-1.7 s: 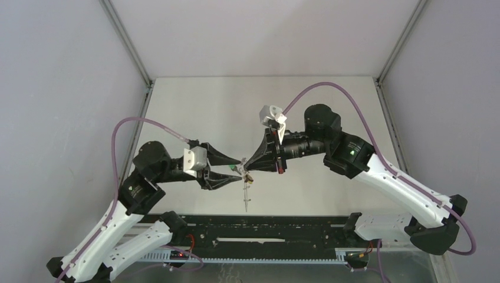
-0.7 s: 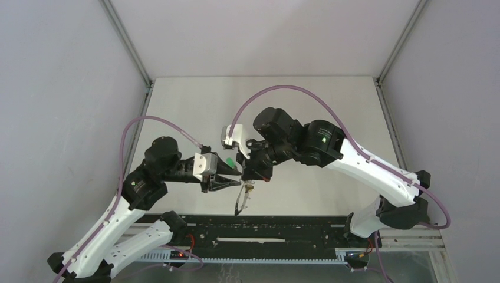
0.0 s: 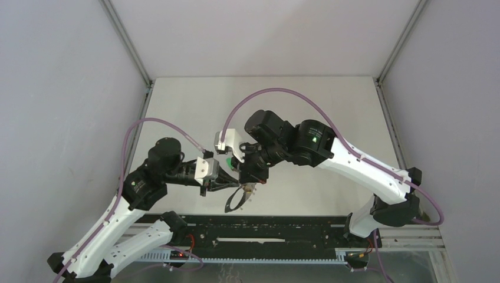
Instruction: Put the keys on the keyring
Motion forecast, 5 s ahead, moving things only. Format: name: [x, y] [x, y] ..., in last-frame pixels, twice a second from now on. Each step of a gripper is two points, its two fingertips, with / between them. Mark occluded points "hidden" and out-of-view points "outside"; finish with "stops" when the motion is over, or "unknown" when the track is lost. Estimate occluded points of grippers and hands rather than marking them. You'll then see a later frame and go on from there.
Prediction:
large perforated metal keyring: [240, 195] [242, 198] [244, 198] [246, 188] [247, 178] [245, 181] [242, 182] [242, 180] [243, 172] [243, 166] [242, 156]
key with yellow tag: [248, 190] [247, 192] [247, 194] [248, 184] [248, 173] [248, 172] [246, 178] [248, 180] [246, 170] [244, 153] [248, 147]
robot's left gripper: [240, 183]/[240, 184] [240, 186]/[240, 186] [240, 187]/[240, 187] [240, 174]/[240, 174] [241, 166]/[241, 166] [242, 164]/[242, 164] [242, 164]/[242, 164] [242, 164]/[242, 164] [242, 163]/[242, 163] [241, 149]/[241, 149] [239, 146]/[240, 148]
robot's right gripper: [240, 182]/[240, 182] [239, 184]/[239, 184] [238, 185]/[238, 184] [253, 172]/[259, 153] [249, 171]/[251, 157] [249, 174]/[249, 166] [248, 170]/[248, 170] [250, 172]/[250, 172] [257, 172]/[261, 152] [239, 184]/[252, 160] [249, 160]/[249, 160]

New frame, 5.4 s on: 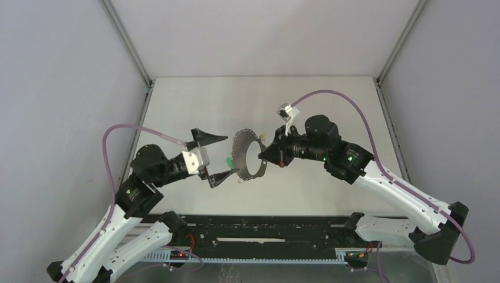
large perforated metal keyring: [248, 155] [250, 153] [245, 157] [243, 161] [241, 165] [240, 168] [239, 171] [235, 174] [236, 172] [238, 154] [235, 153]
key with yellow tag: [262, 138] [266, 137] [258, 139] [256, 144] [255, 147] hidden hidden hidden [241, 169] [251, 146] hidden
robot's left gripper: [228, 138]/[239, 167] [231, 161]/[230, 186] [238, 172]/[236, 180] [238, 170]/[238, 172] [237, 172]/[237, 174] [238, 177]/[238, 178] [237, 180]/[237, 181] [237, 179]/[236, 182] [236, 173]/[235, 178] [220, 149]/[230, 170] [223, 156]/[229, 167]
robot's right gripper: [259, 155]/[259, 155] [264, 151]/[264, 151] [258, 153]/[258, 153] [255, 156]/[255, 156] [258, 152]/[262, 151] [262, 162]/[269, 150] [260, 194]/[262, 165] [246, 184]/[247, 168] [245, 174]/[245, 174] [248, 160]/[248, 160] [246, 159]/[246, 159]

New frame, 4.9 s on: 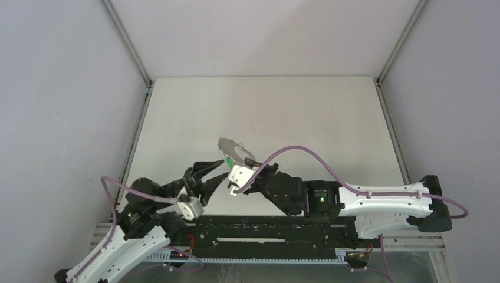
key with yellow tag: hidden hidden hidden hidden [230, 156] [226, 149] [230, 149] [235, 147] hidden hidden hidden
robot's left gripper: [225, 161]/[229, 172] [213, 147]/[225, 158] [214, 145]/[225, 155] [206, 141]/[219, 153] [221, 159]/[226, 168] [224, 145]/[230, 155] [228, 146]/[233, 161] [229, 149]/[231, 154] [230, 150]/[230, 150] [227, 153]/[227, 153] [227, 155]/[227, 155]

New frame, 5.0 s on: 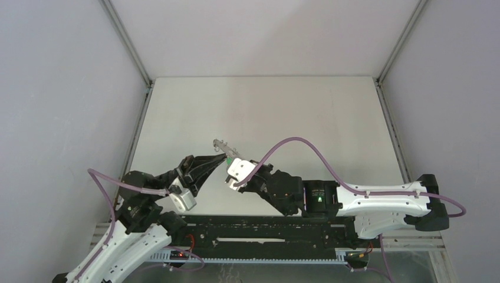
large perforated metal keyring: [230, 152] [238, 182] [236, 188] [242, 192] [245, 195] [241, 194] [242, 195] [245, 197] [242, 197] [237, 189] [228, 161]
key with yellow tag: hidden [245, 206] [229, 199] [248, 207] [255, 218] [237, 215] [246, 214] [246, 212] [244, 215] [242, 209] [233, 171]
robot's left gripper: [227, 155]/[227, 155] [232, 162]/[232, 162] [239, 176]/[239, 176] [239, 179]/[239, 179] [239, 179]/[239, 179] [239, 175]/[239, 183] [239, 171]/[238, 187] [238, 179]/[238, 185] [238, 184]/[238, 184] [237, 178]/[237, 178] [225, 149]/[225, 149]
robot's right gripper: [237, 161]/[237, 161] [235, 183]/[239, 170] [249, 191]/[250, 174] [243, 187]/[244, 172] [240, 182]/[241, 174] [240, 179]/[240, 179] [241, 181]/[241, 181] [239, 182]/[239, 182] [237, 183]/[237, 183] [239, 189]/[244, 162] [254, 169]/[264, 149]

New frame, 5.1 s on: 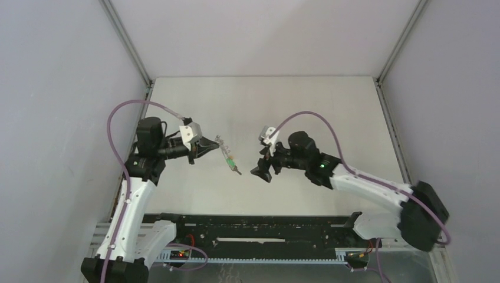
large perforated metal keyring: [225, 152] [211, 165] [213, 170] [215, 181] stops
key with yellow tag: [230, 158] [216, 179] [221, 180] [222, 199] [214, 199] [210, 197] [212, 196] stops
key with green tag: [234, 167] [234, 167] [234, 167] [234, 167] [234, 170] [240, 170] [244, 170] stops
robot's left gripper: [219, 145]/[219, 145] [208, 148]/[208, 148] [206, 159]/[206, 159] [206, 166]/[206, 166] stops
robot's right gripper: [251, 171]/[260, 153] [232, 166]/[235, 153] [232, 166]/[234, 155] [230, 169]/[232, 160] [232, 164]/[232, 164] [243, 164]/[243, 164] [250, 165]/[252, 161] [245, 143]/[261, 130] [254, 156]/[271, 147] [252, 160]/[263, 154] [249, 166]/[256, 161]

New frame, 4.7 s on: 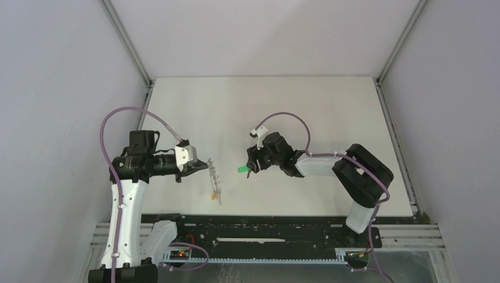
robot's right gripper: [248, 164]/[258, 157] [248, 167]/[255, 162] [247, 165]/[251, 162] [248, 165]/[251, 162] [249, 167]/[253, 164] [250, 167]/[254, 164] [253, 166]/[253, 166] [252, 168]/[255, 165] [247, 170]/[252, 165] stops

